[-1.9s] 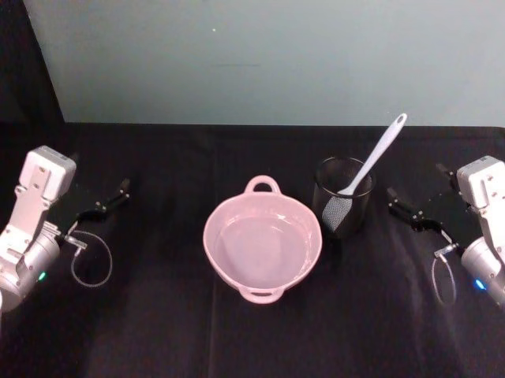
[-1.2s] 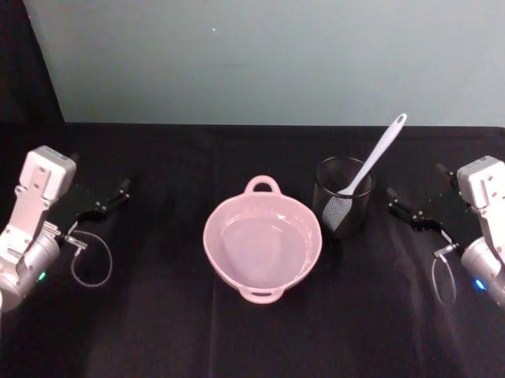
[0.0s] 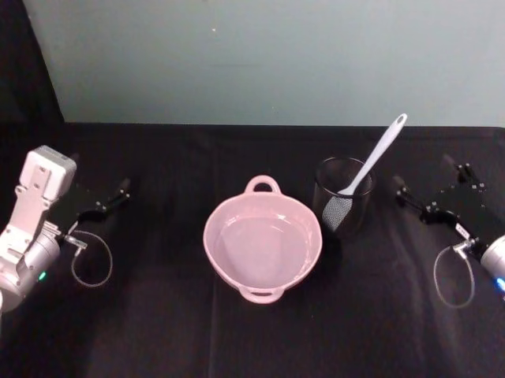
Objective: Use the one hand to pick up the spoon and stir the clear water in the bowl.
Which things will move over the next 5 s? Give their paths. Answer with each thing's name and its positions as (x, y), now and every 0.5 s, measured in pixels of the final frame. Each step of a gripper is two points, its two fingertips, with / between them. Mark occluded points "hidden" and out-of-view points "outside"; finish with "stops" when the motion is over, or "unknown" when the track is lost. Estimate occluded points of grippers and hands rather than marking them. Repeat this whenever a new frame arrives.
white spatula spoon: (364, 172) (364, 172) (364, 172) (364, 172) (364, 172) (364, 172) (364, 172) (369, 168) (375, 130) (355, 97) (290, 128)
robot's right gripper: (394, 181)/(441, 161) (384, 156)/(424, 155) (373, 134)/(408, 142) (362, 128)/(397, 137) (362, 128)/(398, 137) (367, 129)/(394, 135) (375, 131)/(386, 134) (380, 129)/(386, 130) (381, 91)/(387, 90) (367, 46)/(374, 43) (282, 89)/(288, 85)

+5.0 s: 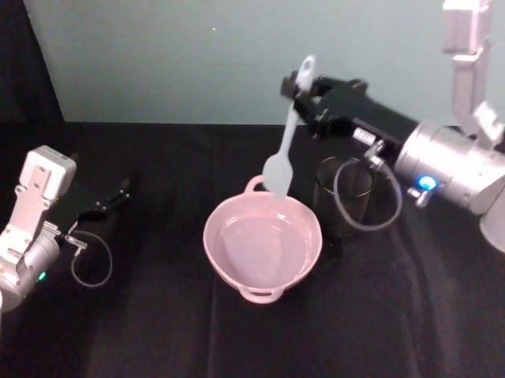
white spatula spoon: (290, 128) (258, 182) (256, 184) (254, 187) (251, 193) (243, 211) (232, 214) (248, 196) (267, 192) (245, 211) (237, 194)
robot's right gripper: (282, 89)/(288, 85) (246, 146)/(251, 141) (245, 148)/(250, 143) (242, 147)/(247, 142) (240, 165)/(245, 158) (240, 187)/(245, 180) (215, 187)/(219, 181) (224, 165)/(228, 159) (253, 167)/(258, 161) (230, 187)/(234, 180) (215, 165)/(220, 159)

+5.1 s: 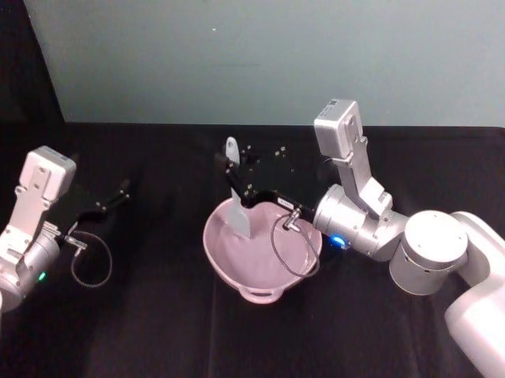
white spatula spoon: (236, 189) (269, 179) (261, 205) (238, 204) (246, 186) (269, 185) (262, 197) (262, 191) (261, 185) (261, 194) (254, 196)
robot's right gripper: (218, 159)/(223, 153) (249, 148)/(254, 142) (241, 174)/(247, 168) (211, 176)/(216, 170) (228, 150)/(234, 145) (255, 154)/(261, 148) (240, 167)/(246, 162) (221, 166)/(227, 161) (237, 151)/(244, 146) (252, 157)/(259, 152) (224, 174)/(230, 168)

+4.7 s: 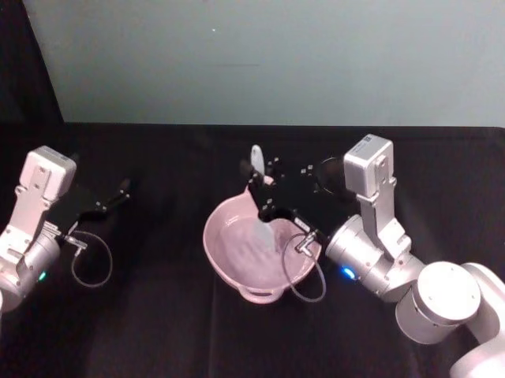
white spatula spoon: (261, 199) (249, 194) (254, 188) (267, 192) (263, 202) (266, 192) (270, 181) (284, 174) (295, 160) (309, 133) (331, 117)
robot's right gripper: (242, 166)/(248, 161) (218, 170)/(224, 165) (235, 148)/(242, 144) (259, 156)/(266, 151) (224, 172)/(230, 167) (213, 158)/(219, 153) (255, 145)/(262, 141) (273, 149)/(280, 145) (289, 117)/(296, 113) (303, 87)/(311, 83) (325, 64)/(333, 61)

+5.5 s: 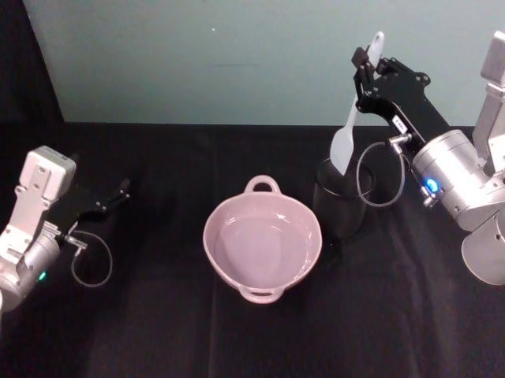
white spatula spoon: (355, 104) (355, 127) (356, 145) (361, 156) (366, 167) (366, 170) (367, 172) stops
robot's right gripper: (357, 56)/(365, 54) (361, 79)/(368, 78) (367, 105)/(373, 104) (379, 116)/(384, 117) (382, 123)/(387, 125) (381, 127)/(386, 128) (375, 123)/(390, 127) (366, 121)/(398, 129) (365, 124)/(401, 132) (384, 140)/(424, 143) (429, 148)/(483, 136)

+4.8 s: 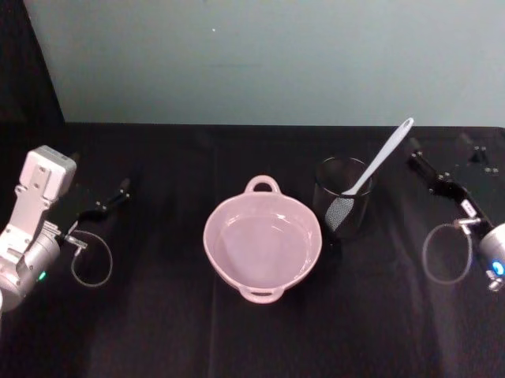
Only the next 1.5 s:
robot's right gripper: (407, 145)/(455, 140) (441, 158)/(496, 143) (422, 181)/(472, 165) (417, 182)/(467, 167)

